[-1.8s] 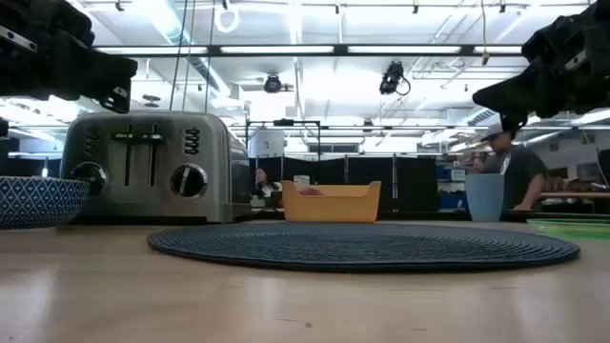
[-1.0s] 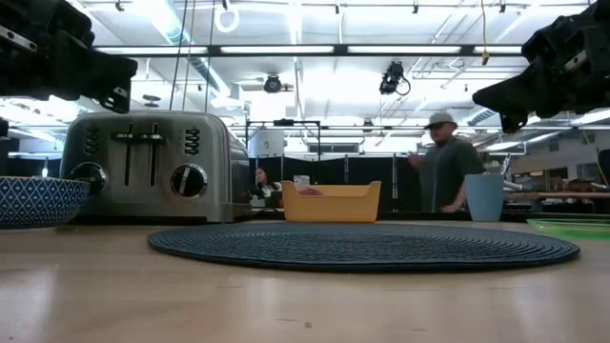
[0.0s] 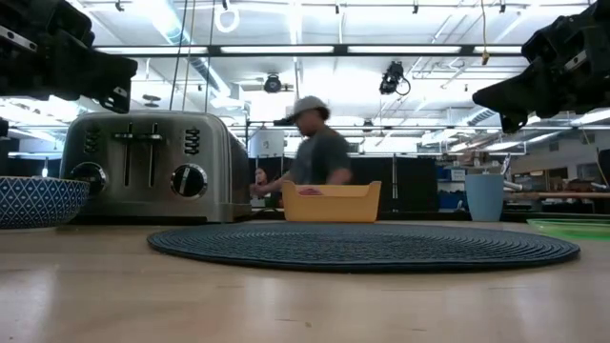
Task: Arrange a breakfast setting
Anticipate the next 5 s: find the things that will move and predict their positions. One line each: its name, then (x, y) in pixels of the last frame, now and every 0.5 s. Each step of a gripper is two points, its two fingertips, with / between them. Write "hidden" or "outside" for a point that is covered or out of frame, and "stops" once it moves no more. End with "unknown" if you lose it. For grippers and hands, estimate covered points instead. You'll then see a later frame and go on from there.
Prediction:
blue patterned bowl: (27, 202) (27, 202) (27, 202) (27, 202) (27, 202) (27, 202) (27, 202) (27, 202) (27, 202) (68, 200) (173, 196)
robot's left gripper: (140, 70)/(138, 69) (140, 70)/(138, 69) (139, 55)/(137, 54) (175, 28)/(175, 28) outside outside (103, 70)/(112, 62) (91, 115)/(113, 115) (45, 189)/(69, 194) (64, 208)/(67, 208) (189, 76)/(188, 74)
robot's right gripper: (472, 98)/(470, 101) (472, 98)/(470, 101) (472, 98)/(470, 101) (472, 98)/(470, 100) (471, 87)/(469, 90) (474, 34)/(472, 38) outside outside outside outside (432, 6)/(428, 22)

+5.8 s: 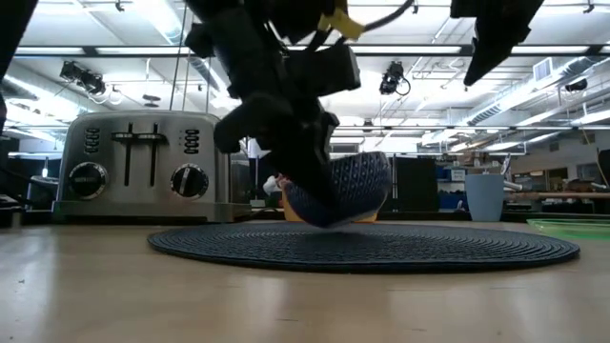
blue patterned bowl: (339, 189) (335, 194) (334, 197) (333, 201) stops
dark round woven placemat: (363, 246) (350, 244) (347, 244) (344, 244) stops
translucent green plate: (585, 229) (585, 229) (585, 229) (585, 229) (585, 229) (585, 229) (585, 229) (571, 209) (548, 176) (465, 137) (294, 90)
robot's left gripper: (338, 204)/(337, 205) (332, 209)/(330, 211) (347, 182)/(346, 183) (325, 212)/(322, 215) (313, 160)/(307, 163) (239, 43)/(230, 27) outside outside (227, 1)/outside outside outside
robot's right gripper: (467, 84)/(467, 88) (469, 97)/(468, 101) (465, 99)/(464, 102) (464, 99)/(464, 102) (468, 124)/(475, 127) (522, 182)/(533, 177) (580, 227)/(587, 214) (603, 244)/(605, 236) (579, 208)/(579, 207) (523, 64)/(523, 64) (357, 44)/(356, 45)

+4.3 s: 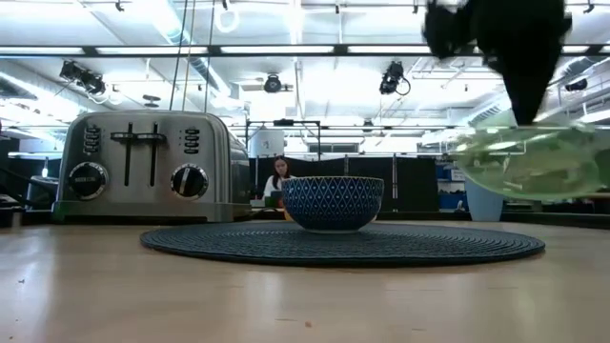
translucent green plate: (534, 156) (363, 109) (230, 124) (221, 195) (220, 228) (219, 232) stops
robot's right gripper: (527, 121)/(527, 121) (432, 20)/(431, 20) (299, 129)/(299, 129) (301, 216)/(297, 214) (299, 220)/(287, 210) (316, 135)/(298, 123) outside outside outside outside outside

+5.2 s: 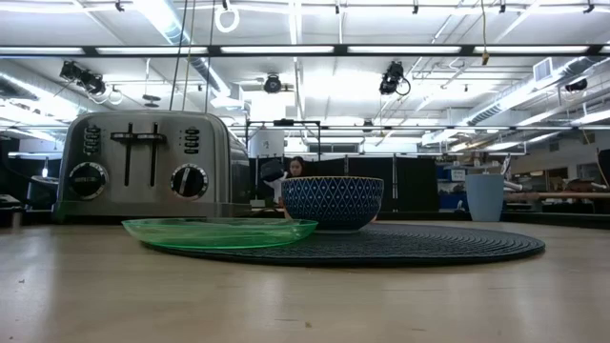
Honey Bunches of Oats cereal box: hidden hidden hidden (562, 81) (564, 83) (566, 86) (565, 87) (551, 84) (542, 82) (524, 57) (505, 19)

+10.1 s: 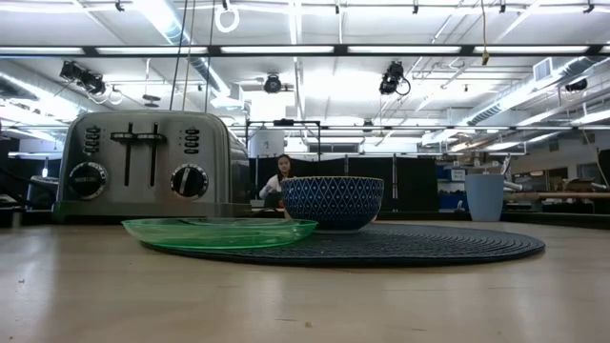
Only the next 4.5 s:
Honey Bunches of Oats cereal box: hidden (483, 5) (529, 10) (513, 12) (496, 20) (481, 47) (469, 65) (455, 70) (446, 66) (433, 65)
robot's left gripper: outside outside outside (292, 4)/outside (287, 31)/(308, 7) (275, 43)/(296, 21) (274, 43)/(295, 19) (268, 36)/(289, 7) (252, 28)/(270, 0) (232, 24)/outside
robot's right gripper: outside outside outside outside outside/(548, 5) (557, 1)/(530, 23) (537, 2)/(513, 19) (523, 3)/(499, 18) outside/(494, 13) outside/(476, 10)

